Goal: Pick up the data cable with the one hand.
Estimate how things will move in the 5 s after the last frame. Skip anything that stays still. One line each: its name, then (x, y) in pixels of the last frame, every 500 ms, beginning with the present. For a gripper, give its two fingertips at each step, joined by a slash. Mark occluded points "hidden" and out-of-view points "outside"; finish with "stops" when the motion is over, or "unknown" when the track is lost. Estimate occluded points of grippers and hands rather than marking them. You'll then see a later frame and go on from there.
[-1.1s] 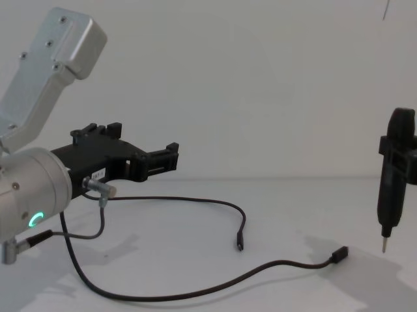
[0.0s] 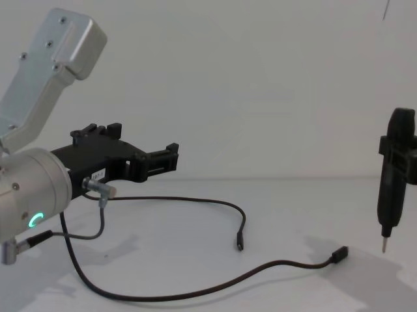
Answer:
left gripper: (174, 157)/(115, 131) (185, 155)/(129, 130) (195, 160)/(143, 136) (214, 181)/(166, 158) (241, 212)/(196, 188) (260, 234)/(220, 210) (280, 249)/(240, 224) (292, 262)/(257, 237) (290, 273)/(260, 249) (280, 271)/(264, 256) (272, 263)/(267, 257)

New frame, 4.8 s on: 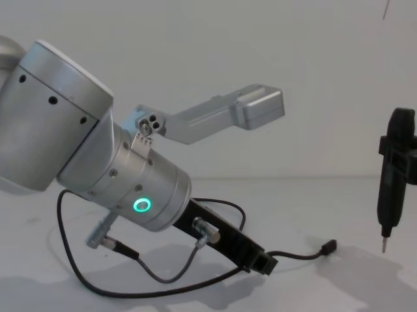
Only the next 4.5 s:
black data cable: (173, 251) (172, 247) (172, 230) (167, 220) (164, 217) stops
black voltage tester pen: (395, 173) (395, 167) (395, 123) (404, 73) (410, 64) (394, 73) (378, 84) (365, 91) (360, 97) (360, 101)
left gripper: (272, 267)/(267, 261) (272, 257)/(267, 252) (270, 220)/(266, 215) (250, 202)/(246, 196) (241, 198)/(237, 192) (238, 197)/(234, 191) stops
right gripper: (392, 155)/(382, 145) (394, 149)/(383, 139) (397, 98)/(386, 92) (415, 28)/(405, 24) (416, 19)/(411, 15) (398, 40)/(389, 36) (380, 54)/(370, 50) (367, 62)/(357, 59) (362, 70)/(352, 66) (361, 75)/(351, 71)

